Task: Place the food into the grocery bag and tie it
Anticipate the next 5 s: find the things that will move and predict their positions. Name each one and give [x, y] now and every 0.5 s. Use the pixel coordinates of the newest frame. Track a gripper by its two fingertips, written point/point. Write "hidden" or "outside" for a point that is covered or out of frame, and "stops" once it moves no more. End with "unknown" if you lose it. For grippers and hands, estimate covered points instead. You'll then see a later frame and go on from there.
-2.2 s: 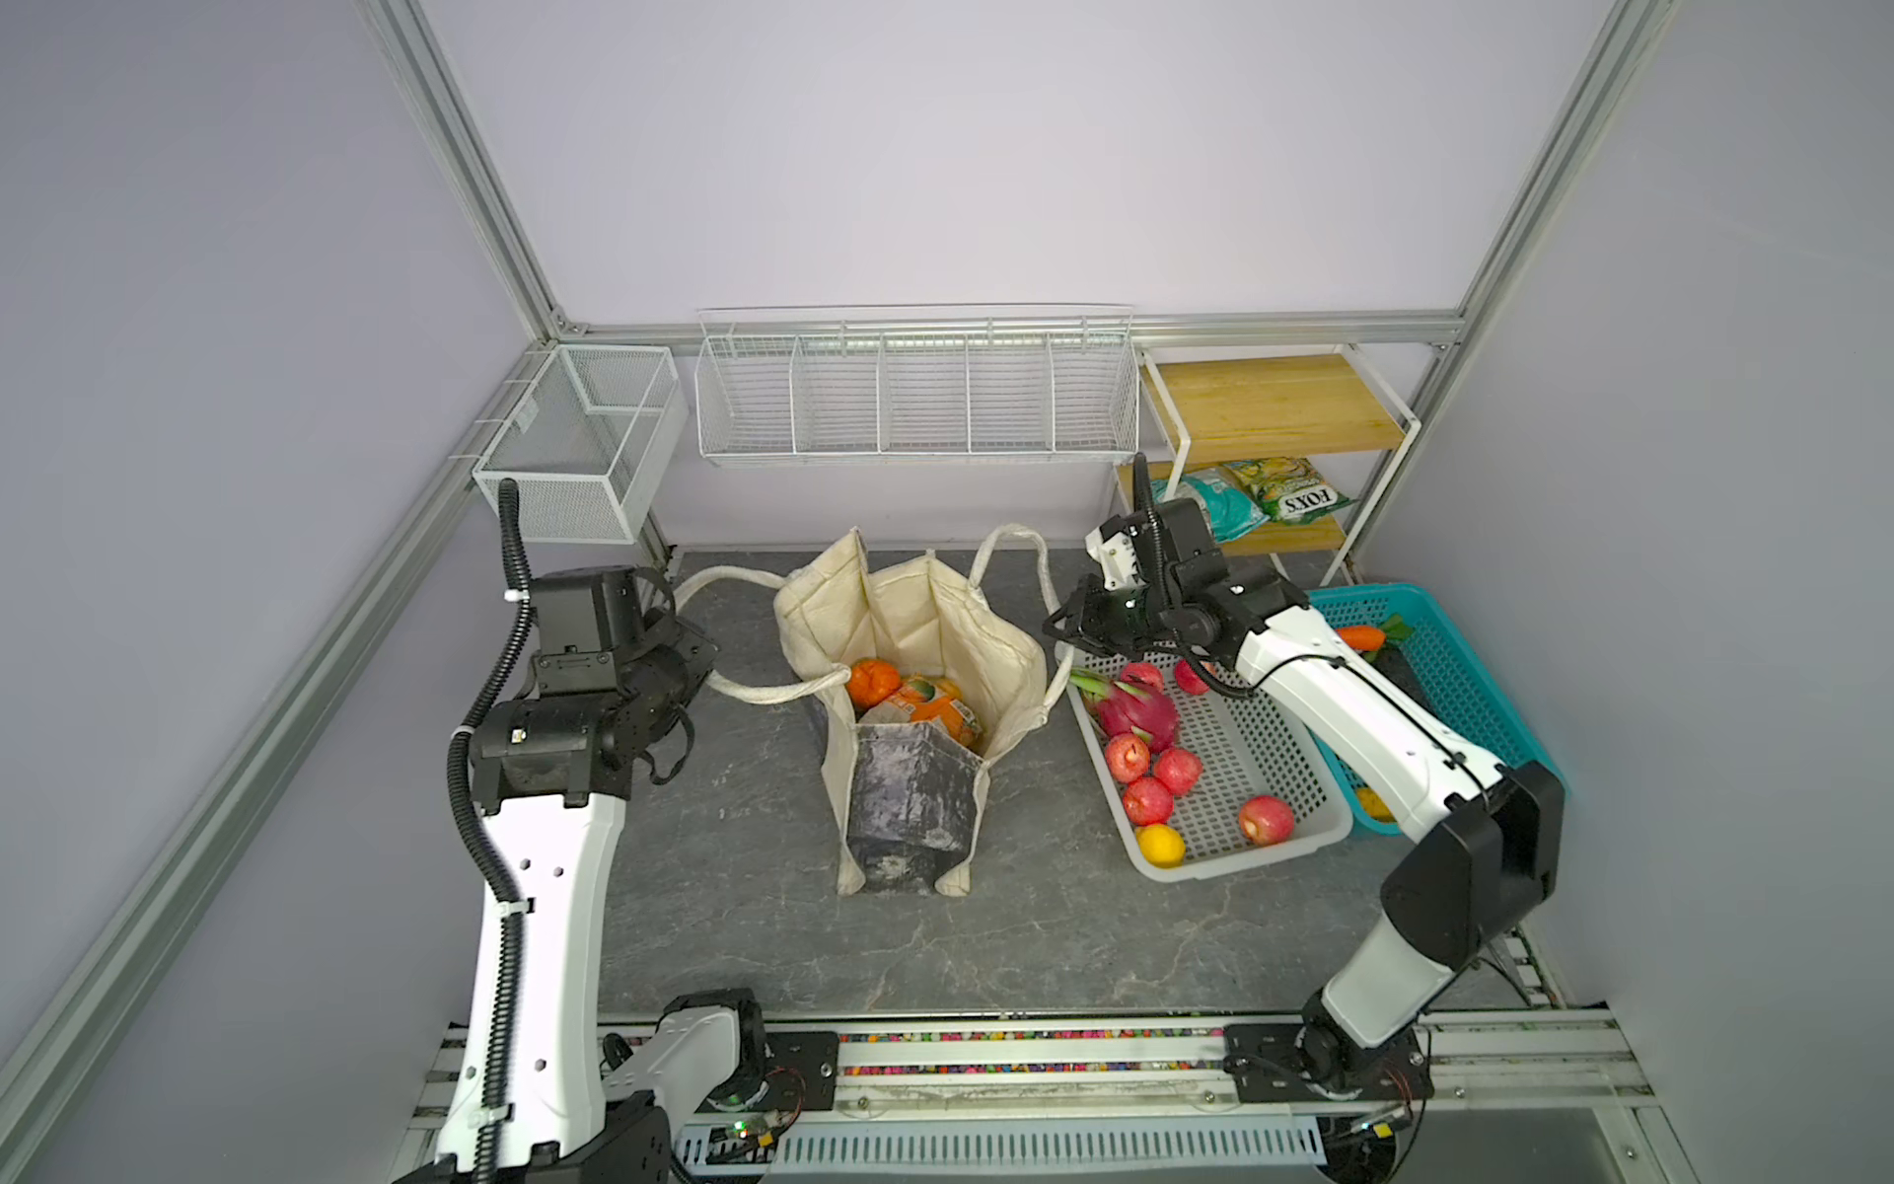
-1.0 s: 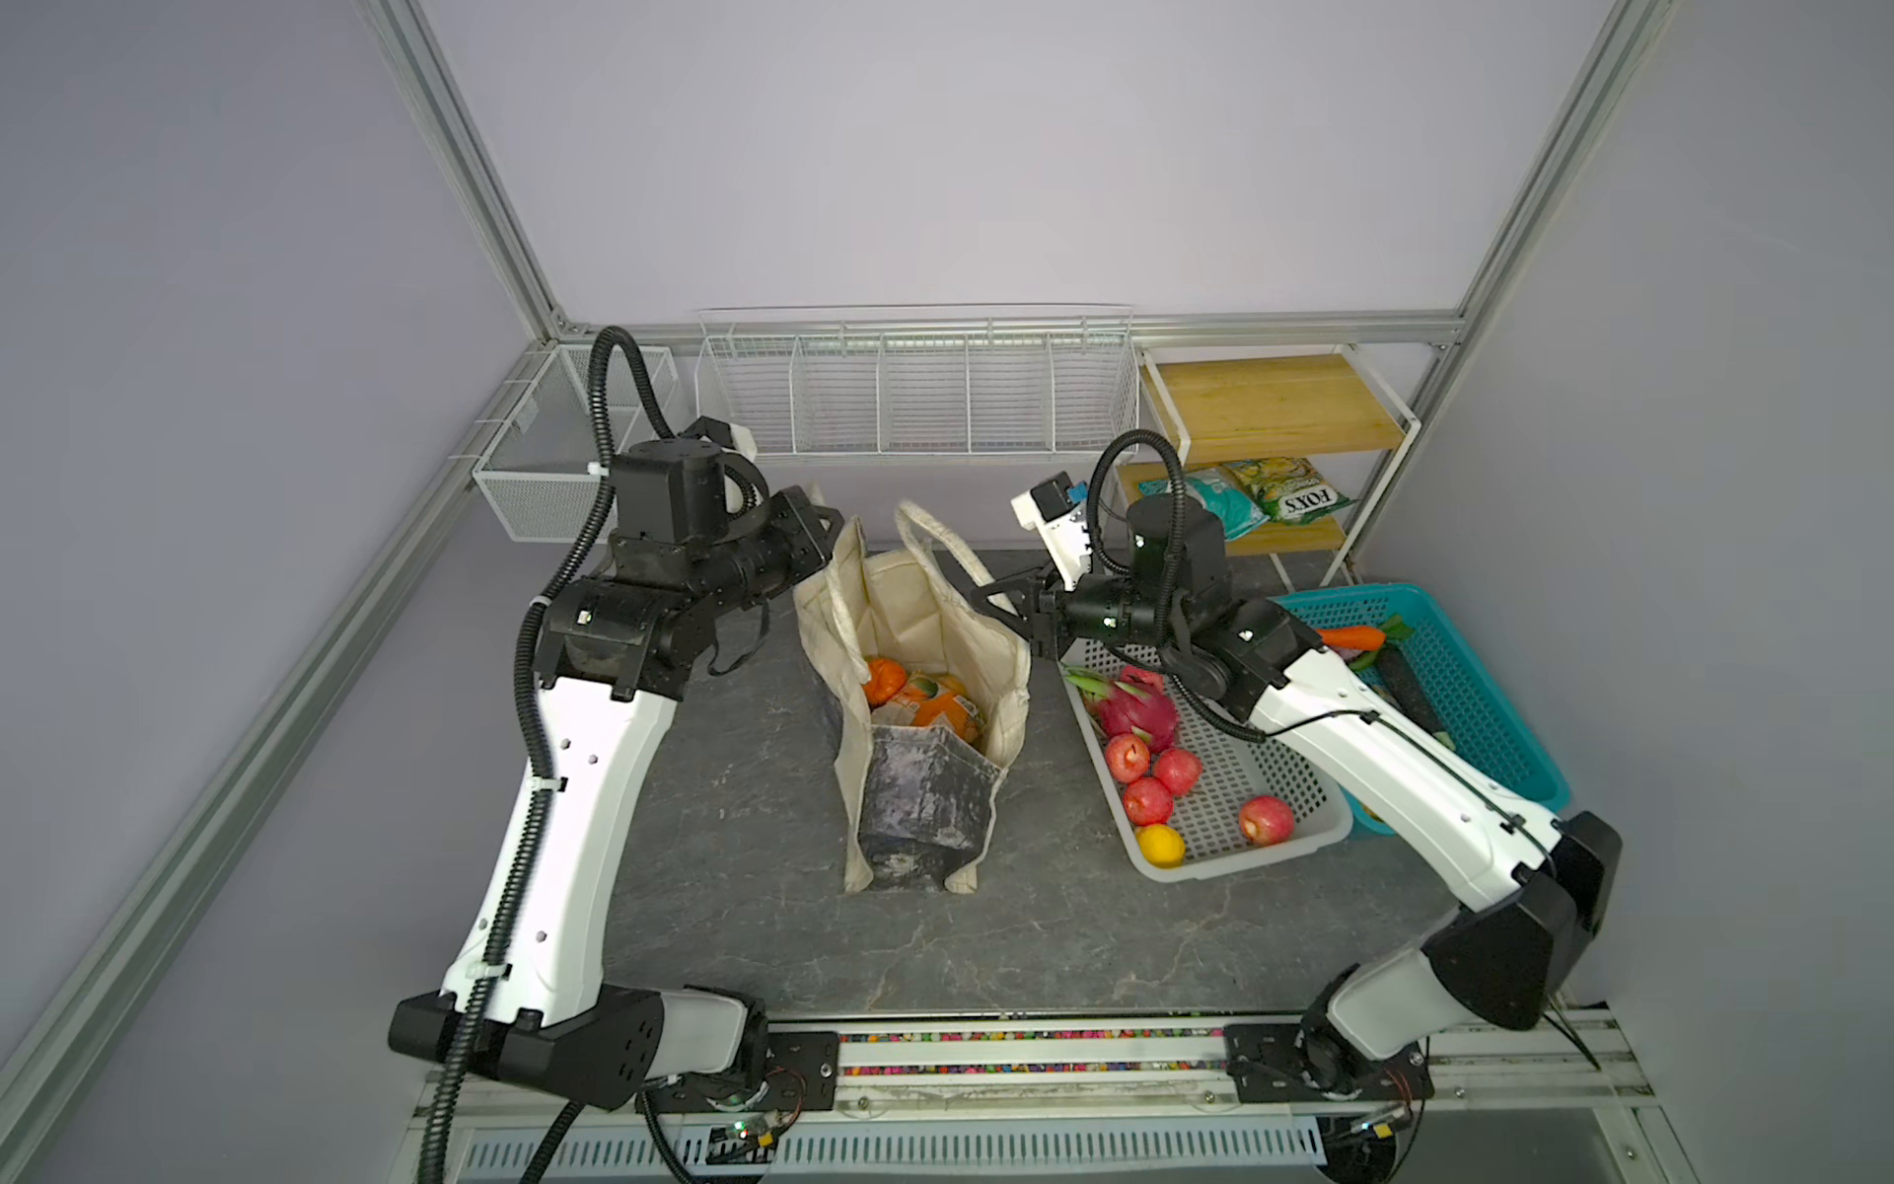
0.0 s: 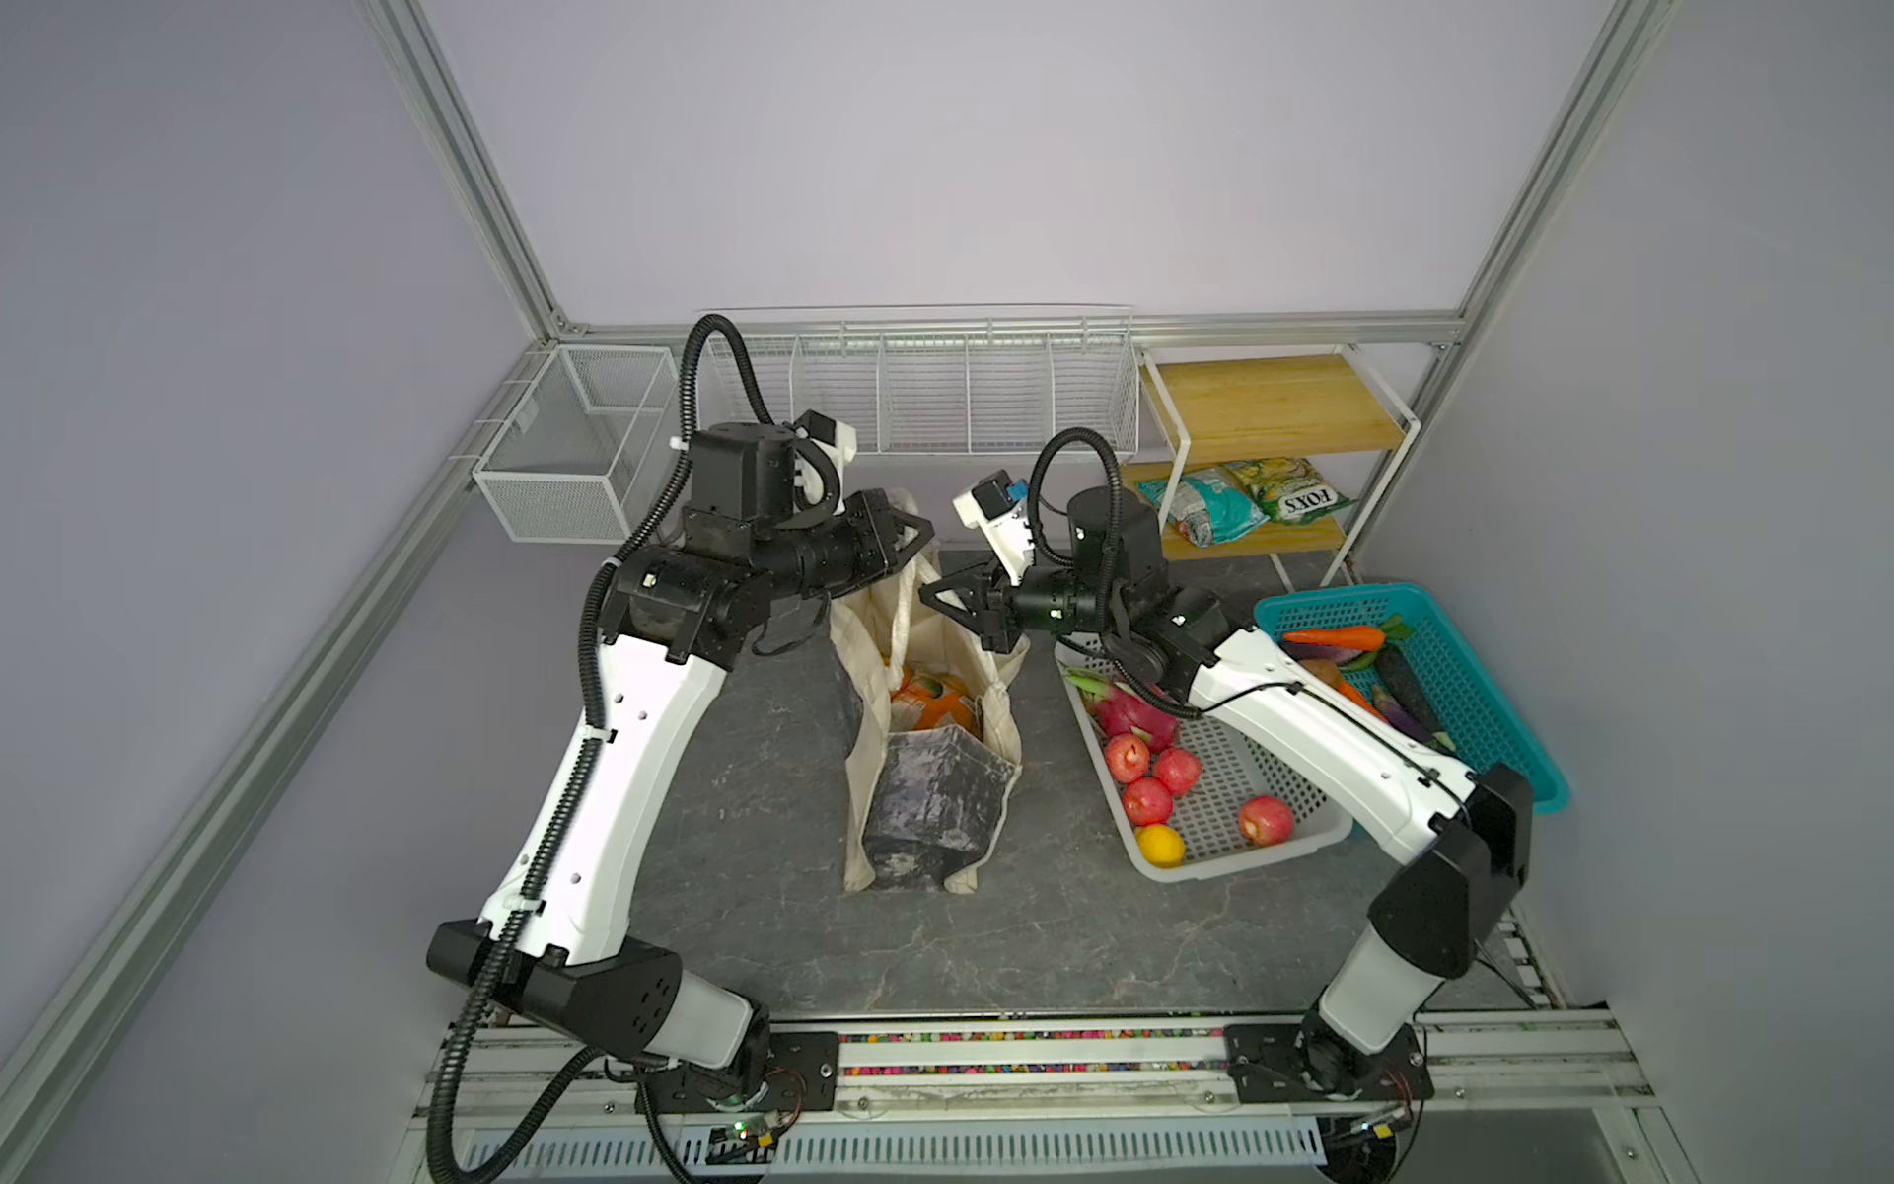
robot's left gripper: [927, 533]/[930, 532] [941, 555]/[944, 554] [933, 574]/[947, 567] [907, 570]/[949, 551] [813, 531]/[838, 504] [858, 536]/[873, 498] [877, 531]/[889, 491] [894, 526]/[900, 509] [899, 534]/[900, 532] [911, 562]/[912, 559] [924, 530]/[925, 528]
robot's right gripper: [919, 595]/[921, 592] [907, 585]/[910, 582] [915, 560]/[918, 557] [915, 556]/[918, 554] [916, 561]/[919, 559] [917, 562]/[920, 560] [916, 566]/[919, 564] [917, 569]/[920, 566] [920, 565]/[932, 554] [920, 564]/[933, 552] [970, 553]/[987, 536]

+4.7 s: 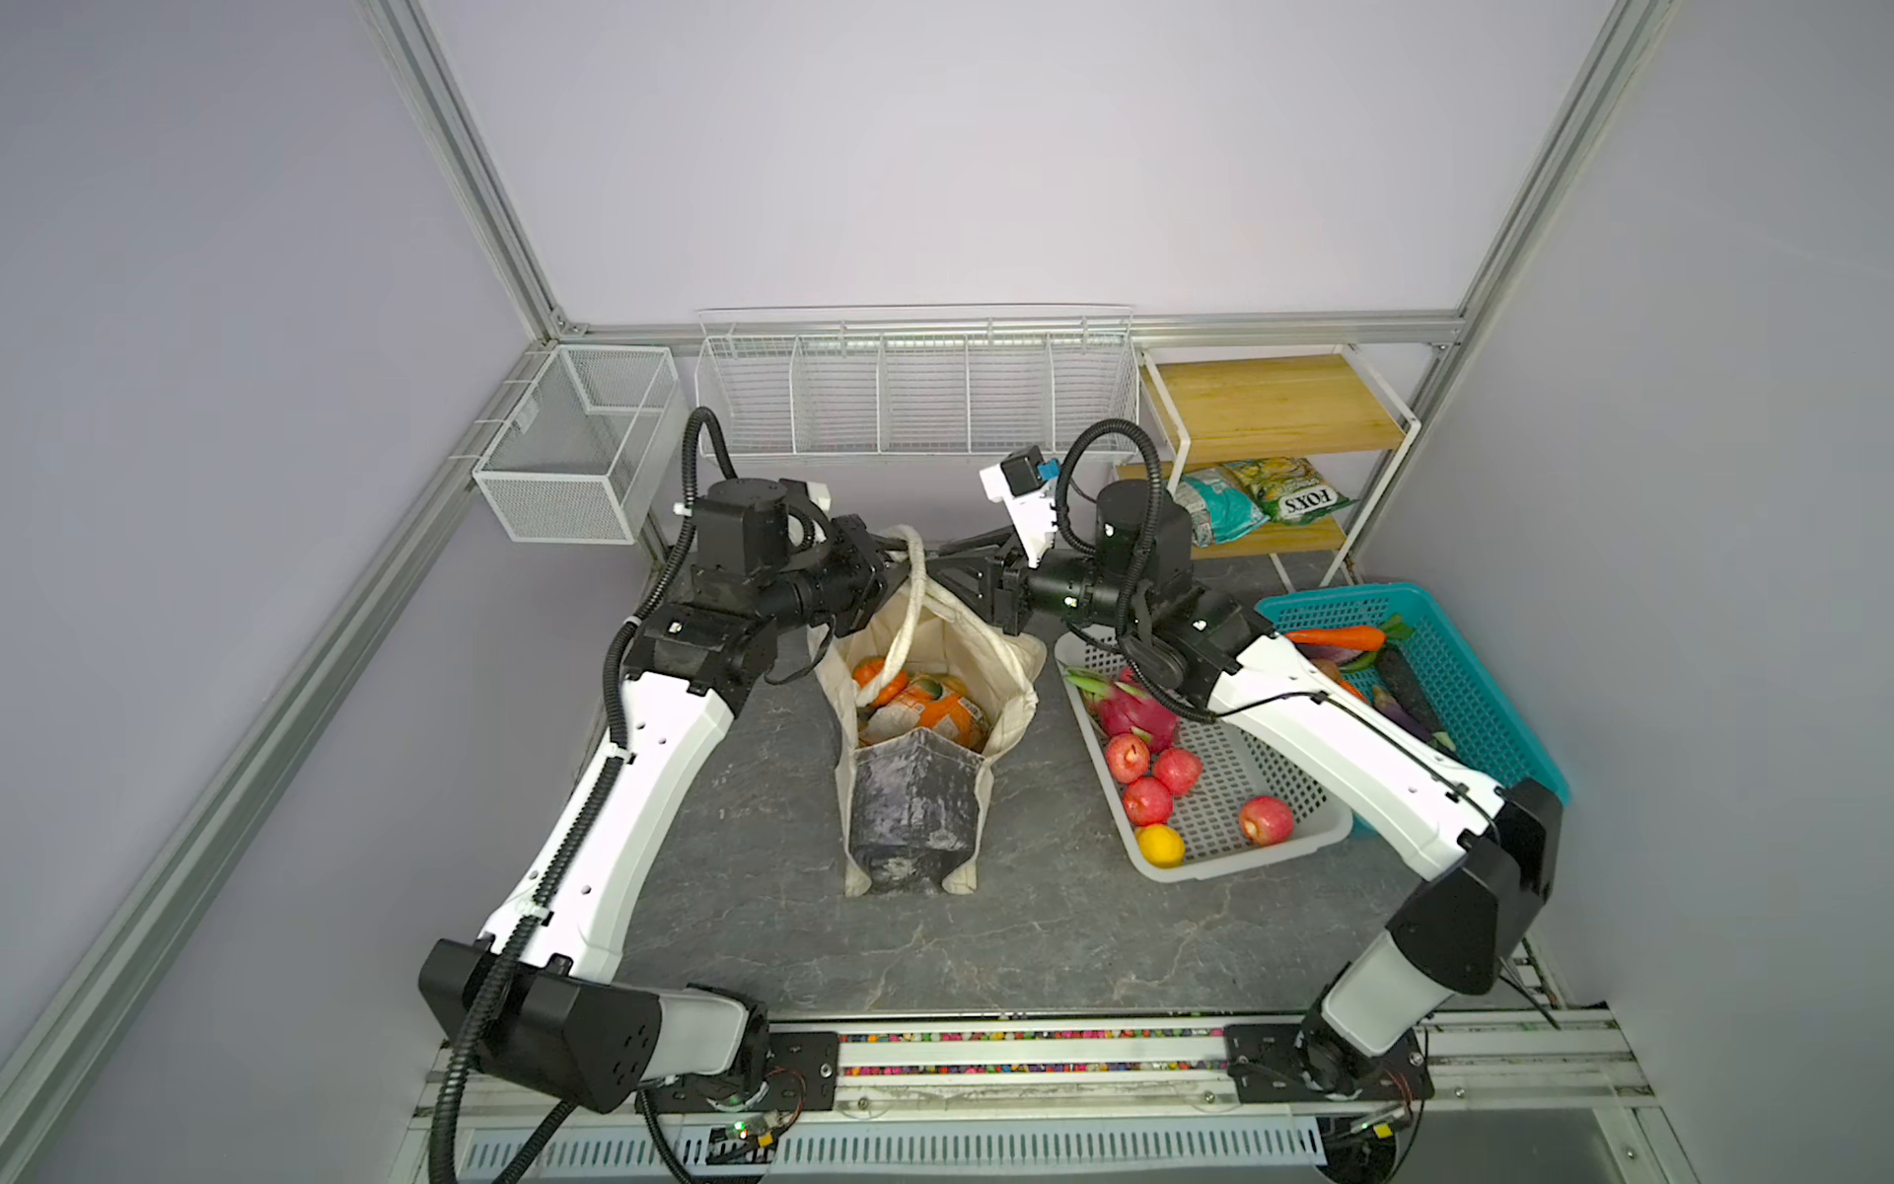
cream canvas tote bag: [923, 710] [926, 707] [932, 707] [935, 707] [933, 710] [926, 711] [921, 715] [909, 725] [900, 731] stops
robot's left gripper: [920, 556]/[921, 554] [928, 530]/[929, 528] [947, 531]/[948, 529] [955, 533]/[956, 531] [956, 537]/[957, 535] [958, 541]/[959, 539] [960, 550]/[961, 548] [961, 559]/[961, 557] [950, 563]/[951, 562] [929, 557]/[930, 555] [915, 558]/[917, 557]
robot's right gripper: [925, 567]/[939, 554] [1009, 546]/[1028, 529] [983, 604]/[995, 582] [949, 623]/[951, 595] [944, 609]/[946, 584] [937, 593]/[935, 574] [936, 601]/[931, 580] [928, 609]/[921, 585] [915, 610]/[907, 587] [911, 602]/[903, 586] [898, 596]/[893, 585]

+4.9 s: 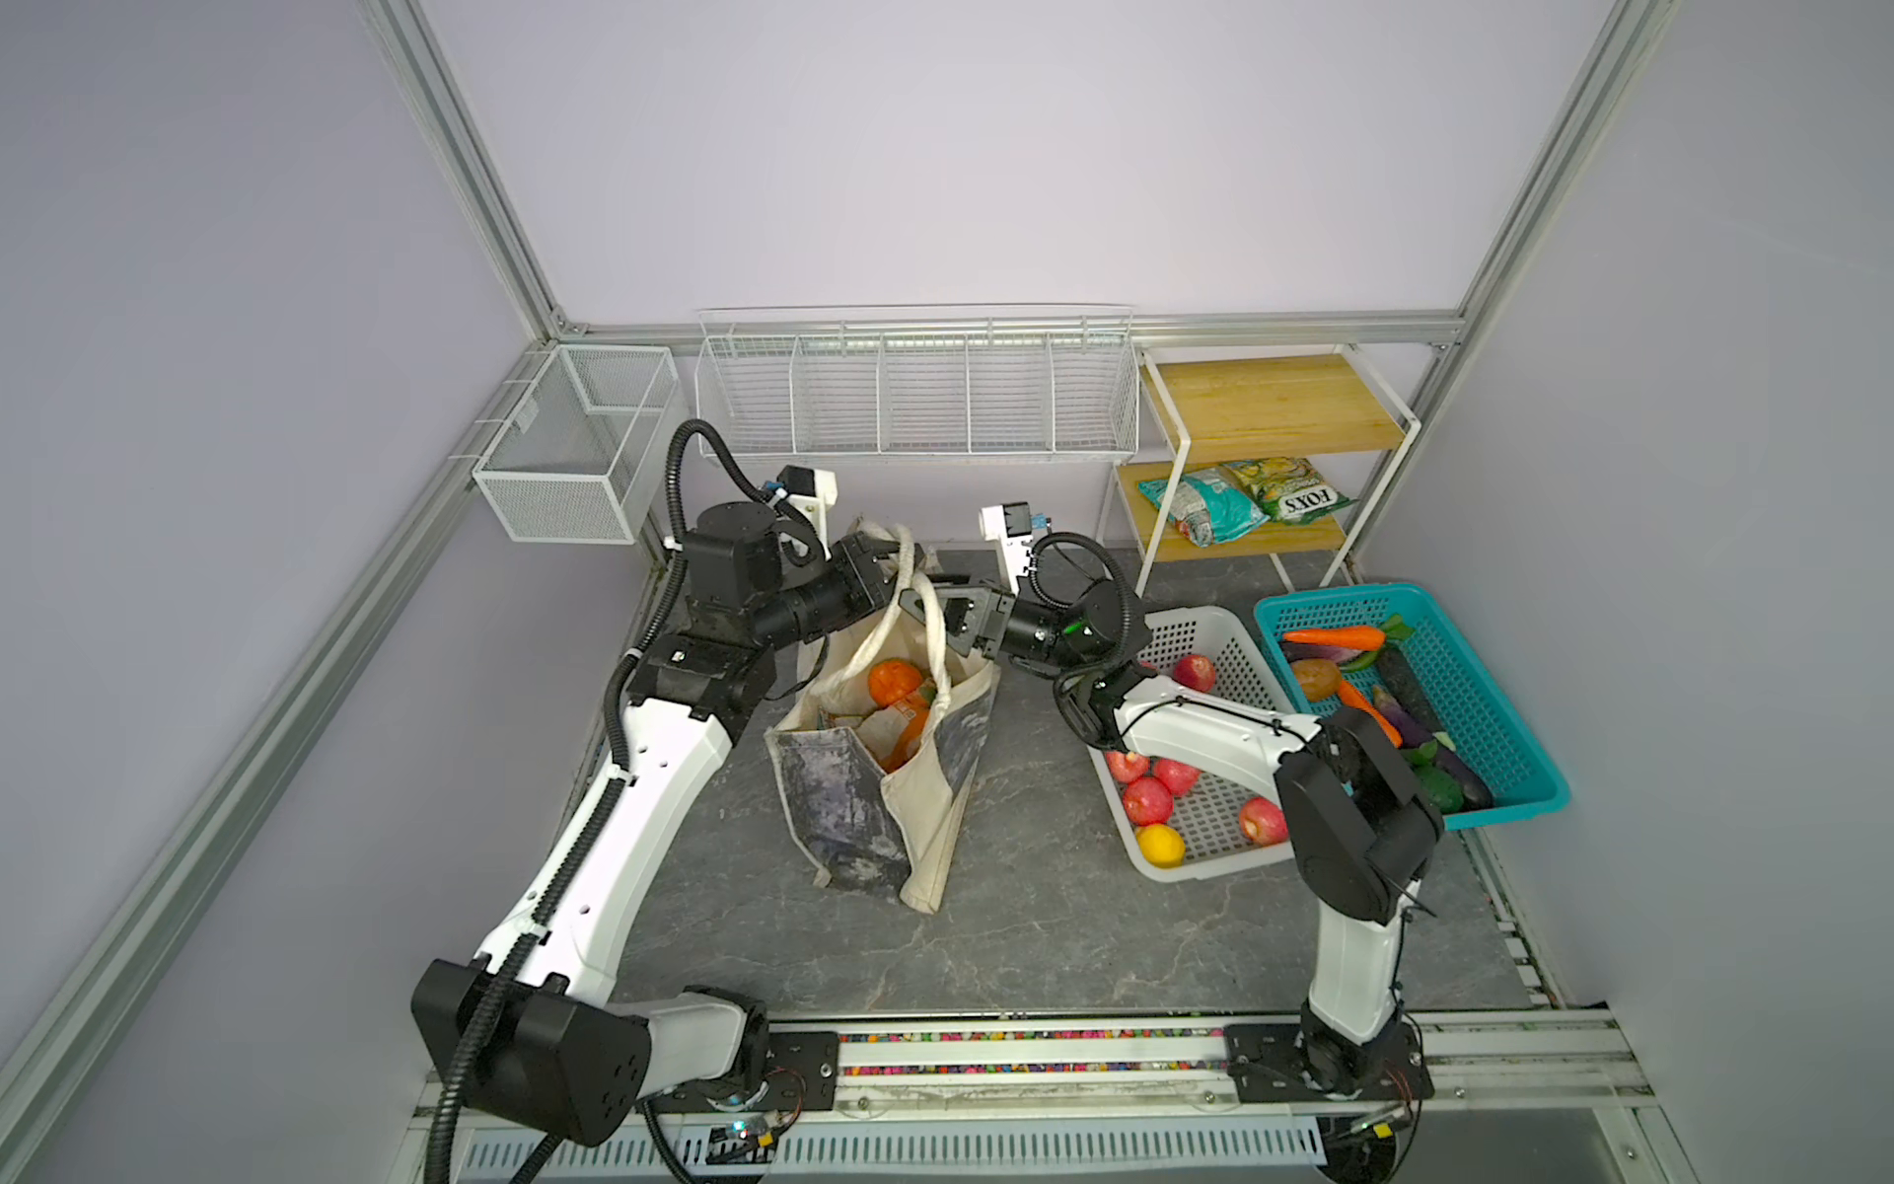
cream canvas tote bag: [885, 731] [889, 731] [893, 733] [895, 734] [901, 734] [915, 733] [934, 733] [947, 737] stops
robot's left gripper: [915, 556]/[916, 555] [908, 562]/[910, 561] [902, 566]/[904, 565] [907, 569]/[908, 568] [901, 582]/[902, 580] [880, 602]/[881, 601] [829, 625]/[831, 624] [798, 657]/[800, 655] [817, 638]/[818, 637] [840, 634]/[842, 633] [848, 634]/[849, 633]
robot's right gripper: [900, 595]/[894, 583] [891, 606]/[887, 599] [888, 614]/[887, 613] [907, 627]/[907, 625] [925, 642]/[926, 639] [952, 635]/[954, 632] [1014, 627]/[1018, 625] [1038, 641]/[1042, 638] [1021, 643]/[1035, 624] [1021, 643]/[1038, 599] [1022, 656]/[1027, 609]

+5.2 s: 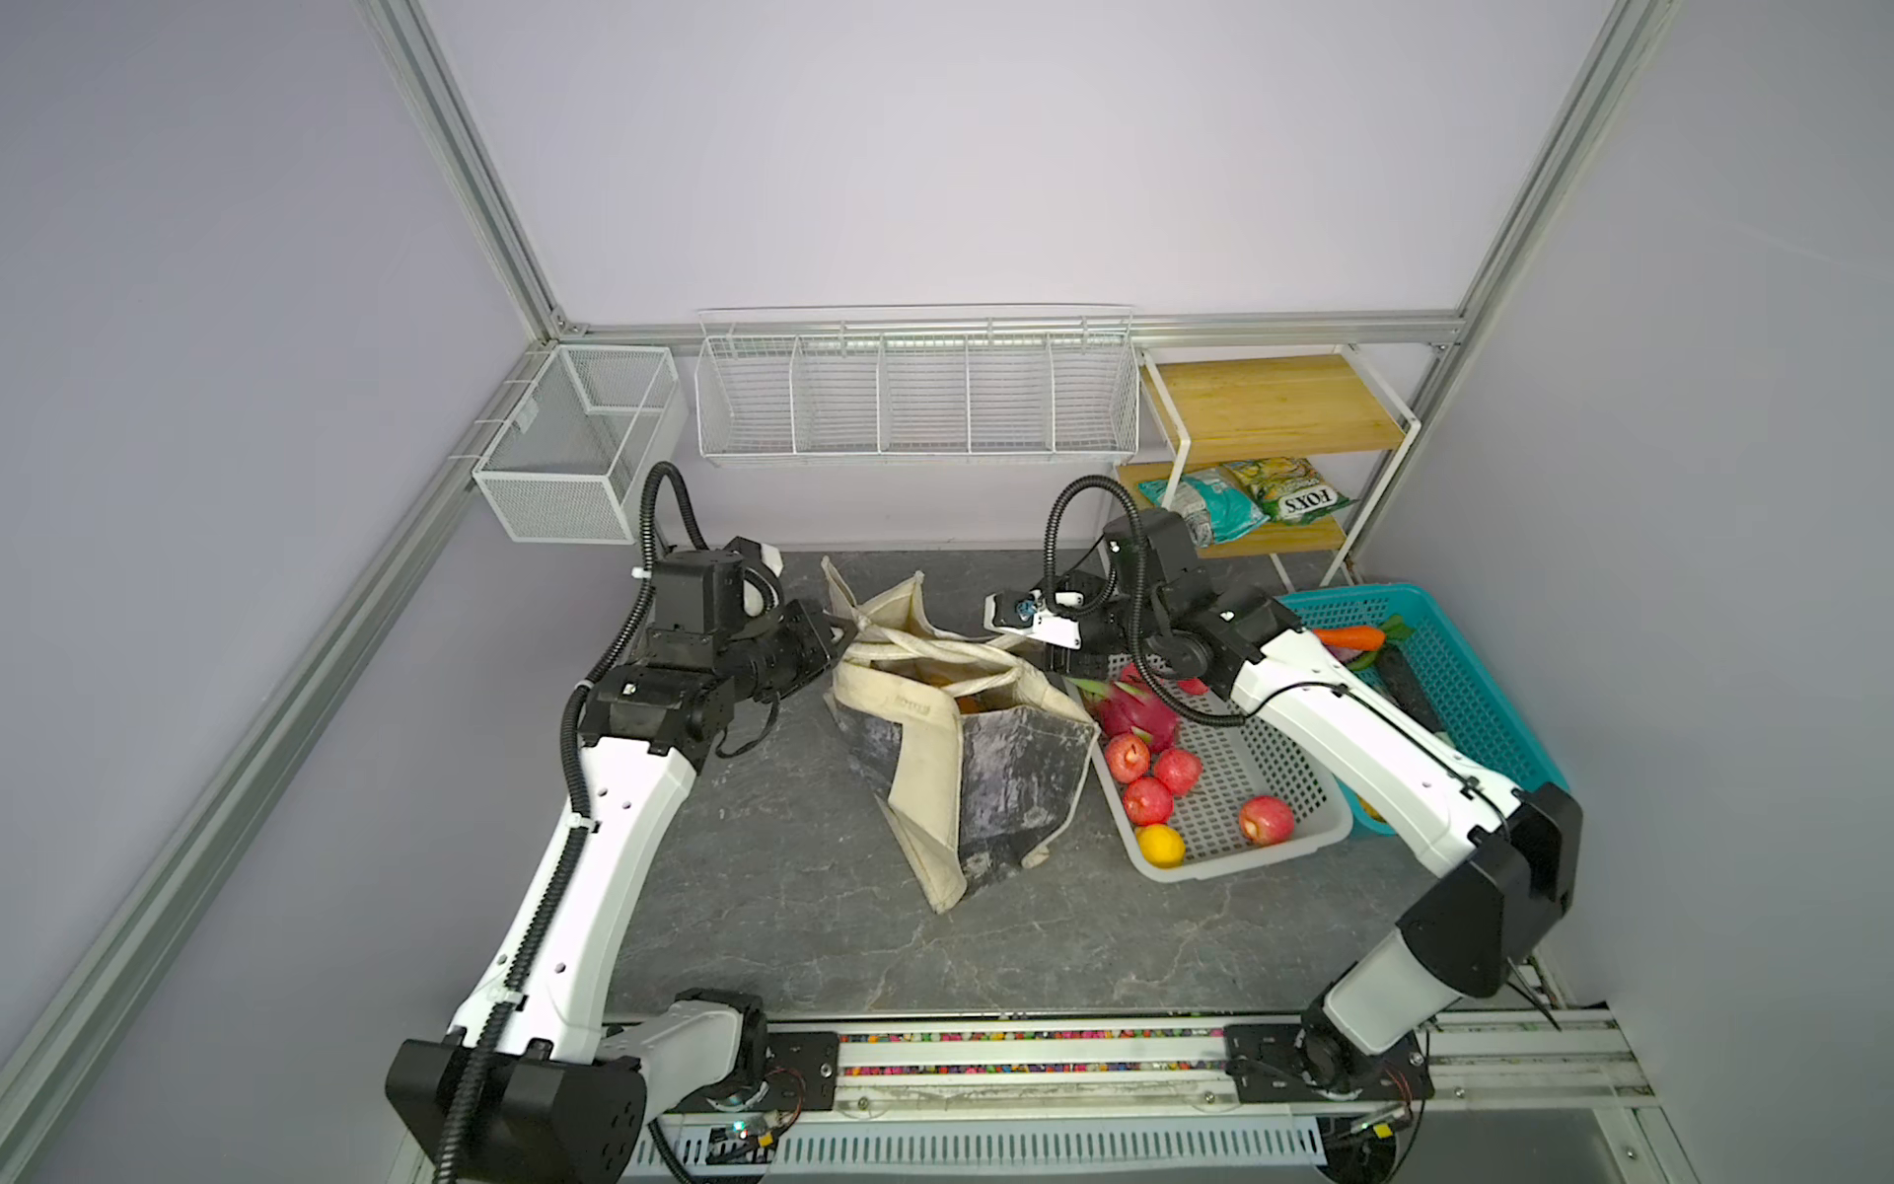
robot's left gripper: [851, 632]/[852, 631] [852, 632]/[853, 631] [846, 633]/[848, 632] [819, 640]/[820, 639] [789, 649]/[791, 647] [775, 662]/[776, 660] [772, 661]/[773, 659] [767, 633]/[768, 631] [776, 606]/[778, 604] [778, 601]/[780, 599] [756, 620]/[758, 618]
robot's right gripper: [1012, 653]/[1015, 606] [980, 656]/[979, 613] [976, 644]/[977, 637] [998, 634]/[1001, 629] [1054, 633]/[1058, 630] [1073, 642]/[1077, 640] [1073, 650]/[1077, 647] [1037, 618]/[1040, 615] [1005, 615]/[1009, 611] [1021, 618]/[1025, 614] [1028, 631]/[1032, 628]

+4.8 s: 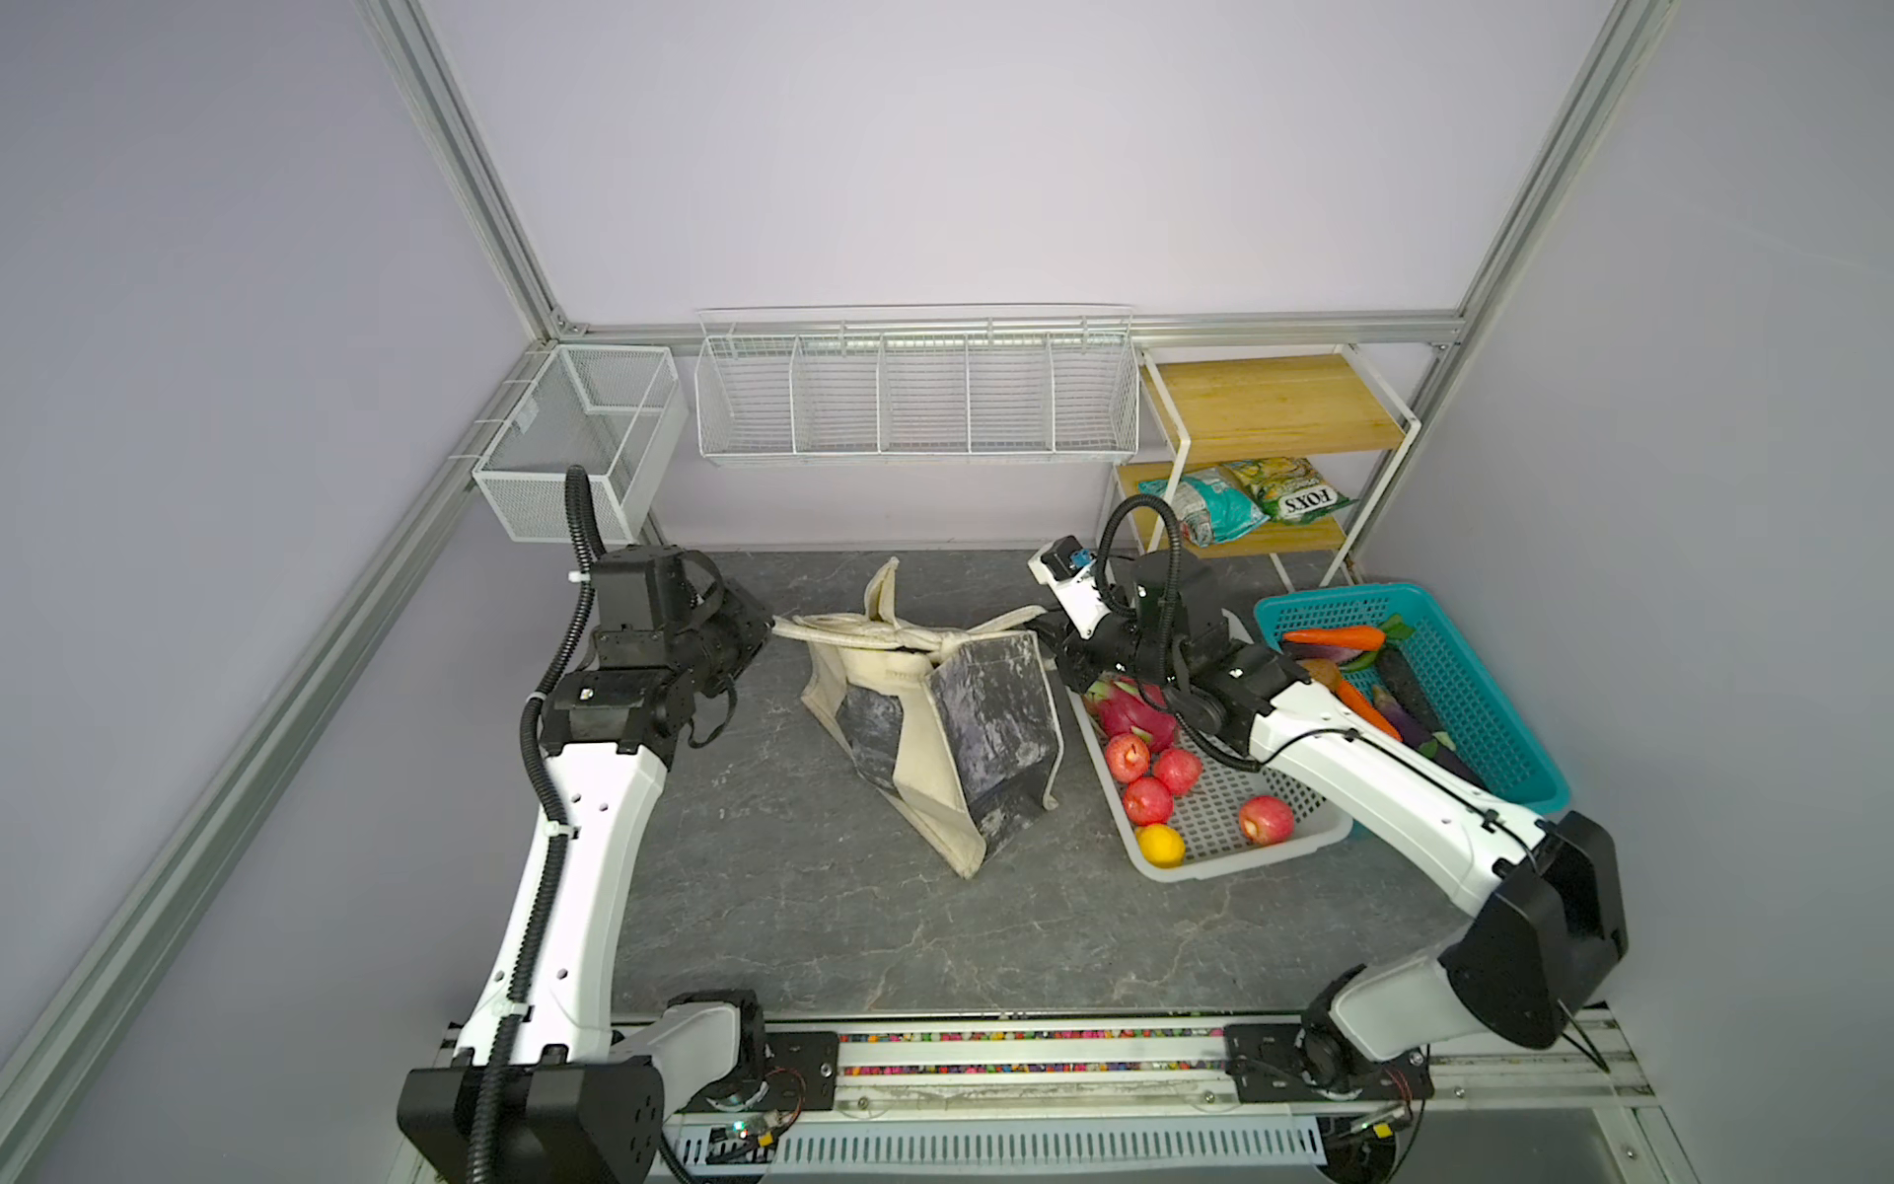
white perforated fruit basket: [1202, 746] [1202, 746] [1202, 746] [1202, 746] [1202, 746] [1202, 746] [1202, 746] [1202, 746] [1202, 746] [1193, 737] [1163, 705]
robot's left gripper: [761, 611]/[762, 610] [757, 614]/[759, 612] [734, 653]/[781, 589] [661, 674]/[721, 601] [565, 685]/[638, 615] [597, 761]/[672, 704] [641, 752]/[713, 708] [657, 740]/[728, 702] [684, 715]/[755, 688] [699, 708]/[771, 687] [702, 704]/[774, 685]
robot's right gripper: [1026, 620]/[1030, 616] [1027, 628]/[1044, 610] [1024, 629]/[1058, 589] [1075, 597]/[1137, 543] [1200, 619]/[1269, 610] [1274, 663]/[1345, 675] [1264, 691]/[1332, 700] [1257, 673]/[1324, 682] [1255, 671]/[1321, 679] [1222, 644]/[1283, 644] [1193, 647]/[1243, 644]

